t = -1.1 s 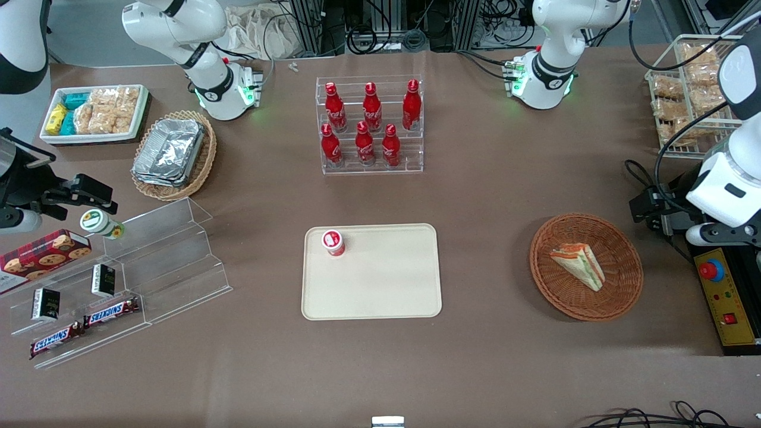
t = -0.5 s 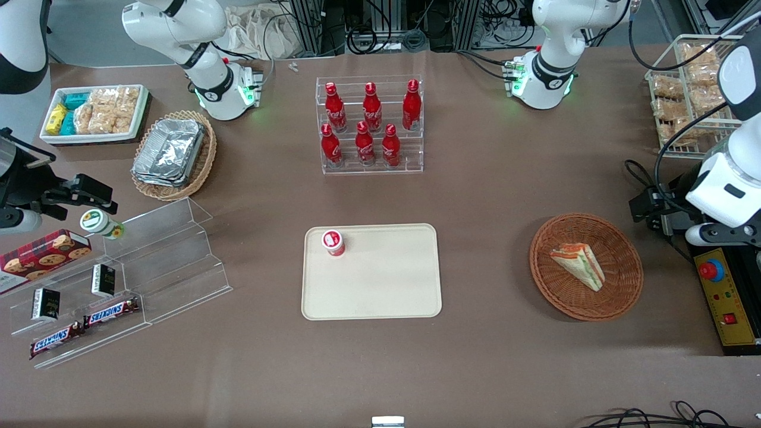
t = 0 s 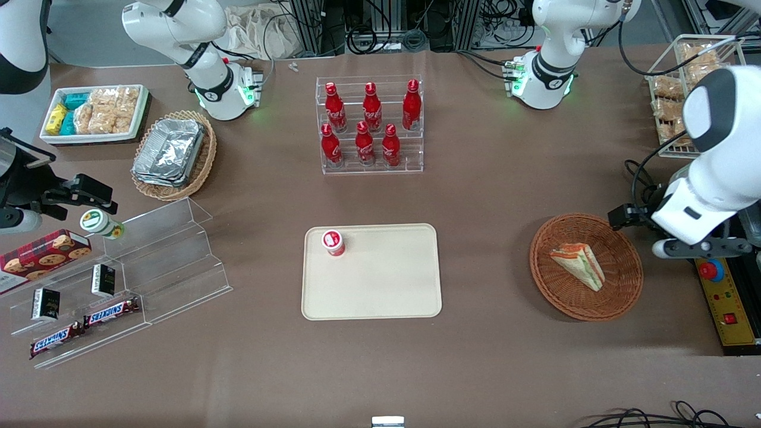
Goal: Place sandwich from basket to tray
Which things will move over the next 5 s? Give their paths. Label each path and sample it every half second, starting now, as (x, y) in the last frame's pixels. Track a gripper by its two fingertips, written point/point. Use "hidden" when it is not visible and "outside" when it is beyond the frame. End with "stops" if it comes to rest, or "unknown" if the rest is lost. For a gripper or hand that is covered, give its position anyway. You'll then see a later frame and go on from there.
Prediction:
wrapped triangular sandwich: (579, 264) (579, 264) (579, 264) (579, 264) (579, 264) (579, 263) (586, 258) (581, 240) (569, 222) (503, 231) (454, 258)
gripper: (614, 228)/(659, 227) (591, 236)/(631, 235) (580, 257)/(617, 253) (569, 269)/(599, 255) (565, 272)/(592, 258) (571, 270)/(589, 261) (584, 263)/(590, 260) (605, 240)/(611, 237) (570, 226)/(576, 224) (493, 218)/(500, 218) (438, 245)/(444, 246)

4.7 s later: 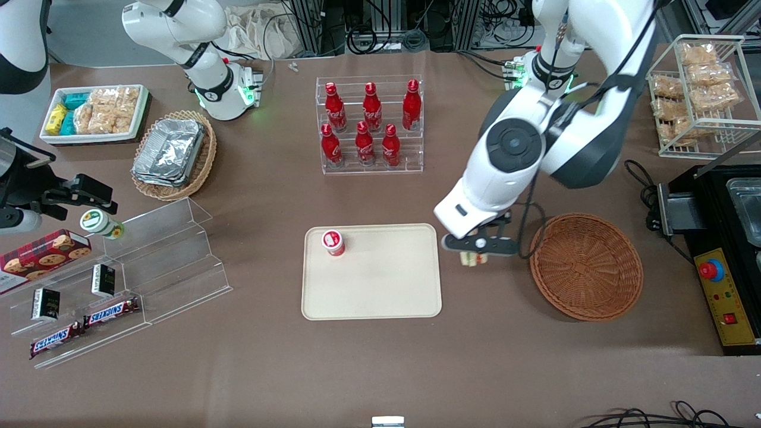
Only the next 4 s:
wrapped triangular sandwich: (474, 246) (434, 270) (425, 267) (416, 264) stops
gripper: (462, 229)/(469, 230) (425, 257)/(431, 258) (413, 259)/(418, 260) (406, 261)/(427, 263) (434, 249)/(469, 251) (509, 225)/(551, 230) (603, 207)/(651, 212) (633, 193)/(684, 195) (643, 194)/(695, 195)

